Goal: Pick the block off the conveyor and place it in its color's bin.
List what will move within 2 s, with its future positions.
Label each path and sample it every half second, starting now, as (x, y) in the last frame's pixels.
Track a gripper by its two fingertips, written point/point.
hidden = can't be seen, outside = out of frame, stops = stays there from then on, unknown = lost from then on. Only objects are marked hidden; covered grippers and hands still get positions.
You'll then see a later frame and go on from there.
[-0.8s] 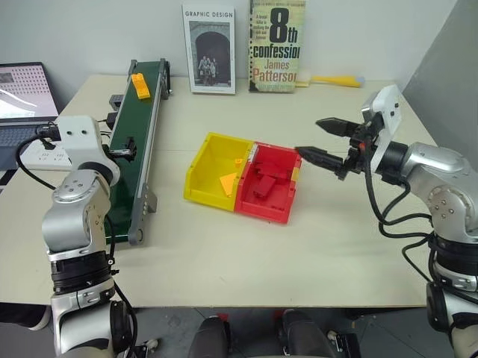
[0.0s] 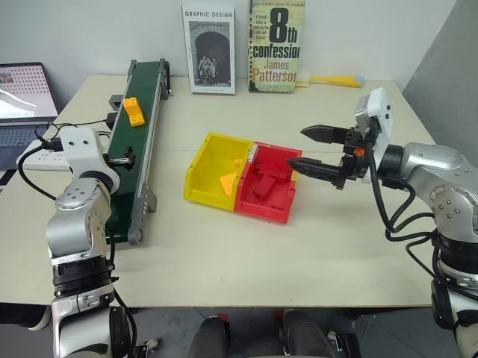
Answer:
yellow-orange toy block: (134, 112) (128, 131) (122, 150) (150, 143) (195, 137)
left gripper: (131, 148)/(122, 170) (136, 145)/(128, 167) (134, 146)/(128, 166) (163, 130)/(158, 155) (214, 125)/(201, 154)
right gripper: (300, 131)/(286, 161) (295, 133)/(280, 164) (291, 134)/(277, 166) (301, 137)/(285, 170) (302, 143)/(287, 180)

